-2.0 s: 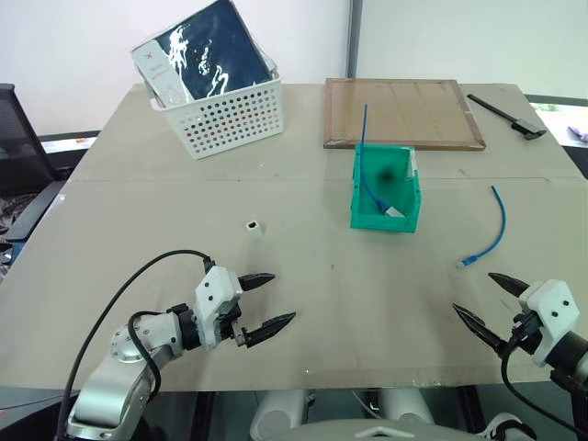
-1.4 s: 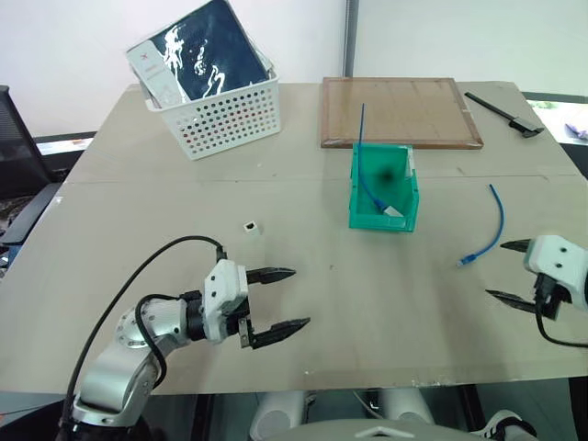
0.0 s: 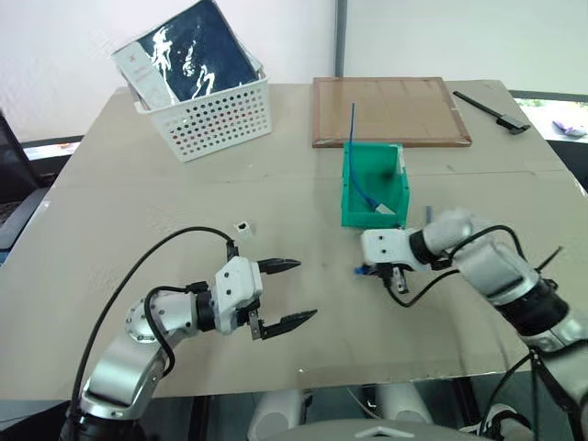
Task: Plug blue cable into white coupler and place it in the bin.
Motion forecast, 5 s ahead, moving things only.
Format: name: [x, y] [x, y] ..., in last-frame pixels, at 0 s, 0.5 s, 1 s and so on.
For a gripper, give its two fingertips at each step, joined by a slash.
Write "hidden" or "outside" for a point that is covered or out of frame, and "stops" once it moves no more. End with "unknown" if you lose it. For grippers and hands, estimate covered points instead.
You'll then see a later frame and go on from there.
blue network cable: [411, 250] [408, 248] [404, 246] [410, 265] [430, 254] [449, 223] [453, 209] [450, 201] [438, 195] [441, 197] [437, 178]
white coupler: [243, 230] [250, 228] [249, 229] [250, 229] hidden hidden hidden hidden [243, 231] [251, 234] [303, 244]
left gripper: [301, 263]/[318, 311] [320, 253]/[332, 297] [345, 247]/[355, 285] [359, 270]/[363, 284] [373, 258]/[375, 267] [383, 233]/[385, 244] [358, 219]/[367, 246] [299, 201]/[318, 239] [225, 213]/[248, 235] [248, 221]/[263, 240] [304, 239]/[311, 253]
right gripper: [362, 266]/[361, 273] [394, 255]/[387, 298] [444, 271]/[420, 319] [451, 290]/[417, 325] [420, 279]/[399, 298] [385, 236]/[385, 243] [383, 232]/[383, 239] [380, 230]/[379, 236] [370, 228]/[370, 234] [375, 234]/[374, 240] [376, 235]/[373, 242]

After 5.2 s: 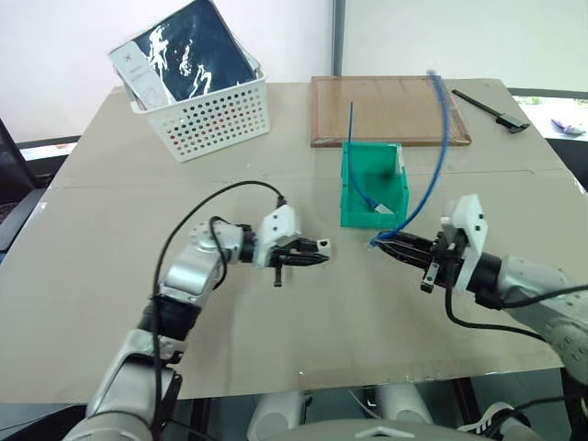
blue network cable: [435, 170] [365, 172] [343, 182] [340, 182] [344, 178] [346, 175] [345, 179] [336, 189] [313, 199] [302, 179] [313, 137]
white coupler: [323, 248] [344, 257] [344, 256] [344, 256] [344, 256] [345, 257] [346, 258] [346, 259] [346, 260] [344, 246] [358, 209]
left gripper: [326, 246]/[330, 258] [344, 256]/[346, 267] [344, 255]/[346, 266] [344, 255]/[346, 266] [344, 255]/[347, 266] [345, 255]/[348, 266] [346, 256]/[349, 267] [346, 256]/[349, 267] [346, 256]/[349, 267] [346, 244]/[349, 255] [362, 211]/[365, 220]
right gripper: [377, 236]/[373, 243] [357, 236]/[355, 244] [348, 241]/[346, 250] [345, 240]/[344, 249] [349, 238]/[347, 246] [350, 236]/[349, 244] [349, 239]/[347, 247] [350, 243]/[349, 251] [346, 244]/[346, 253] [379, 209]/[362, 242] [424, 206]/[390, 248]

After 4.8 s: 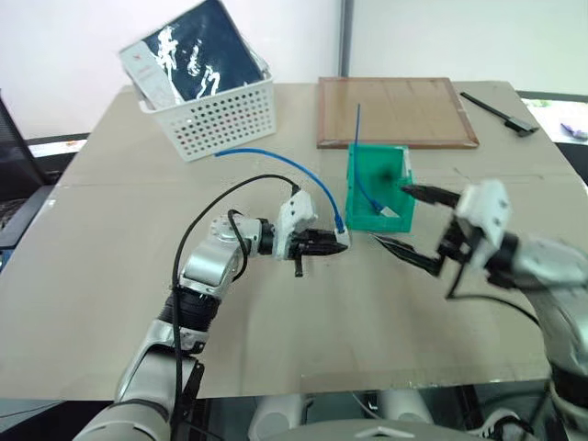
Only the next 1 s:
blue network cable: [296, 166] [338, 94] [327, 141]
white coupler: [343, 237] [381, 168] [374, 195]
left gripper: [345, 236]/[348, 247] [387, 173]/[390, 179] [367, 153]/[373, 161]
right gripper: [399, 187]/[371, 235] [462, 234]/[419, 266] [469, 234]/[424, 266]

